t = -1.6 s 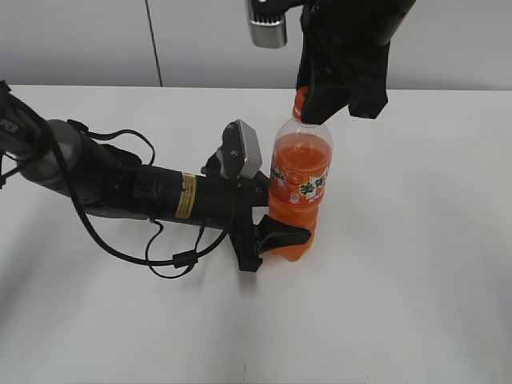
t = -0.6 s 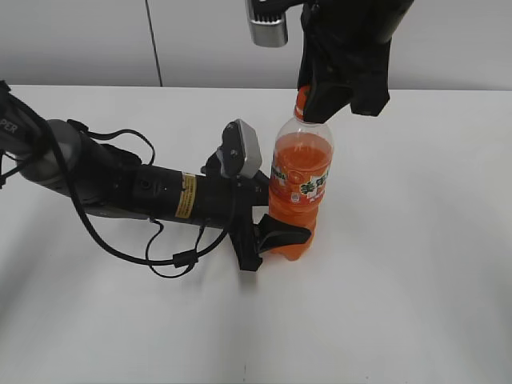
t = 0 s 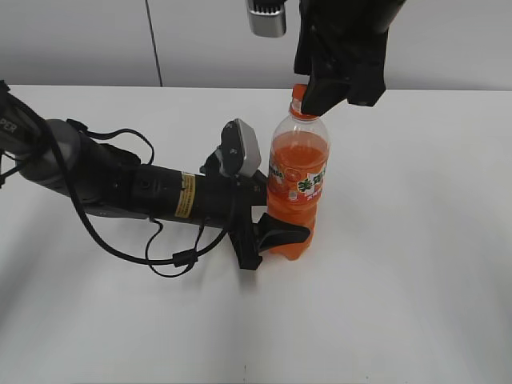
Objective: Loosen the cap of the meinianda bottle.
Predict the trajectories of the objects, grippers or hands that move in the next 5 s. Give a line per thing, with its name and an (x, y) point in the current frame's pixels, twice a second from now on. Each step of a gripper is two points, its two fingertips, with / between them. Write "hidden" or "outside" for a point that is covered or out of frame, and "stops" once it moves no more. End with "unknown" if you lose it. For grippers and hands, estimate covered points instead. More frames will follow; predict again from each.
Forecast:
orange bottle cap: (308, 94) (308, 94) (308, 94) (308, 94) (308, 94) (308, 94) (308, 94) (308, 94) (308, 94) (308, 93) (310, 68)
robot's right gripper: (313, 106)/(305, 73) (299, 107)/(294, 73) (285, 10)/outside (288, 39)/(327, 38) (281, 47)/(321, 47) (281, 72)/(331, 70) (279, 94)/(327, 92) (279, 94)/(327, 92) (285, 94)/(321, 93) (295, 93)/(320, 92) (293, 64)/(318, 64)

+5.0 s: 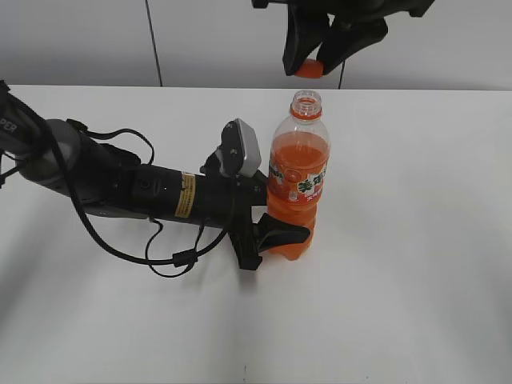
orange soda bottle: (298, 180) (298, 180) (298, 180) (298, 180) (297, 179) (294, 174) (293, 170) (294, 172) stops
orange bottle cap: (308, 69) (336, 56) (372, 57) (430, 107) (471, 152) (451, 186) (440, 205) stops
robot's left gripper: (298, 210)/(305, 235) (298, 210)/(305, 235) (298, 210)/(305, 235) (298, 210)/(305, 235) (298, 210)/(305, 234) (296, 201)/(305, 224) (295, 199)/(305, 221) (292, 206)/(304, 235) (270, 208)/(279, 237) (239, 227)/(243, 255) (193, 135)/(209, 161)
robot's right gripper: (293, 67)/(319, 67) (322, 62)/(328, 42) (371, 42)/(380, 23) (485, 79)/(501, 72) (454, 166)/(472, 162) (437, 204)/(454, 201) (430, 208)/(463, 201) (435, 195)/(471, 188) (442, 172)/(479, 165) (449, 151)/(488, 143) (462, 97)/(504, 88)

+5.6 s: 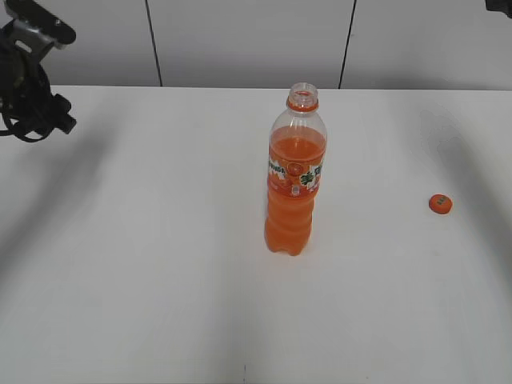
robot's left gripper: (13, 83)/(52, 107) outside/(36, 124) outside/(14, 87) outside outside outside outside outside outside stops
robot's right gripper: (493, 3)/outside outside outside outside outside outside outside outside outside stops

